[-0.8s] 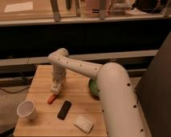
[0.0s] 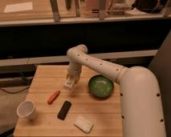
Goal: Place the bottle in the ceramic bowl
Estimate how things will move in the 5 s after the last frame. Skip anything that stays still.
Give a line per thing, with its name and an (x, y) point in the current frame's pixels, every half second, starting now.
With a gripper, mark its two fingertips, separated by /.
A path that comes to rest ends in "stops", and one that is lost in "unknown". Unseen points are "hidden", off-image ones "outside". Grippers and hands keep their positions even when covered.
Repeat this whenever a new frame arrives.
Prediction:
clear plastic bottle with white label: (71, 81) (79, 81) (86, 80) (92, 81) (95, 81) (96, 80) (96, 80) (96, 79) (97, 78) stops
robot's right gripper: (71, 83)/(70, 83) (81, 82)/(79, 81) (87, 81)/(85, 80) (92, 83)/(91, 82) (94, 82)/(92, 81) (95, 82)/(93, 81) (95, 81)/(94, 80) (96, 81)/(94, 80) (96, 80)/(95, 79) (97, 80)/(95, 79) (98, 80)/(95, 78)

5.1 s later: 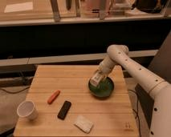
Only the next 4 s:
clear plastic bottle with white label: (98, 78) (98, 77) (99, 77) (99, 76) (100, 79) (101, 84) stops
robot's right gripper: (98, 80)/(96, 78) (99, 81)/(95, 77) (101, 81)/(95, 76) (103, 82)/(94, 74) (105, 82)/(93, 73) (103, 80)/(96, 75) (105, 81)/(95, 73) (107, 82)/(95, 71) (108, 81)/(95, 71)

